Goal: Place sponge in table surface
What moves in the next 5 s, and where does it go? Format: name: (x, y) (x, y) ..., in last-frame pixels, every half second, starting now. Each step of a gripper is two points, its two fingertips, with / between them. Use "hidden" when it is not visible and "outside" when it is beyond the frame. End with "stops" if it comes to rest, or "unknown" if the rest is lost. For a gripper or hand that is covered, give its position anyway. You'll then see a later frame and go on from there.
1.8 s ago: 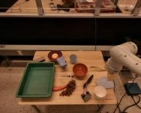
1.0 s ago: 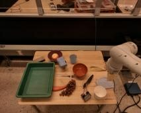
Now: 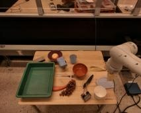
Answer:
robot's right gripper: (108, 80)/(105, 67) (108, 80)/(105, 67) (106, 76)/(100, 64) (93, 68)/(82, 59) (84, 65)/(73, 59) (84, 64)/(72, 58) (81, 56)/(69, 54) (80, 54)/(68, 52) (75, 56)/(65, 58) (72, 56)/(62, 61) (65, 55)/(57, 61)

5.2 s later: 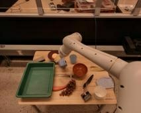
blue sponge: (62, 62) (62, 62) (62, 63) (62, 63) (62, 63) (62, 63) (62, 63) (62, 64) (69, 59) (77, 52) (79, 53)
robot's right gripper: (64, 55)/(56, 62) (65, 57)/(57, 63) (67, 59)/(59, 64) (68, 59)/(59, 64) (67, 59)/(59, 63) (66, 59)/(57, 63) (66, 60)/(58, 64) (63, 62)/(60, 63) (67, 58)/(66, 58) (75, 52)/(74, 52) (79, 54)/(78, 54)

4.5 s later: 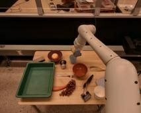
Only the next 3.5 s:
blue sponge: (77, 52) (79, 53) (80, 54) (85, 52) (88, 54) (89, 57) (88, 59) (87, 60)
robot's right gripper: (75, 52)/(74, 52) (79, 54)/(78, 54) (79, 54)/(78, 54) (84, 52)/(83, 52) (87, 54)/(86, 54) (87, 56)/(86, 56) (88, 59)/(84, 59) (92, 59)/(81, 59)

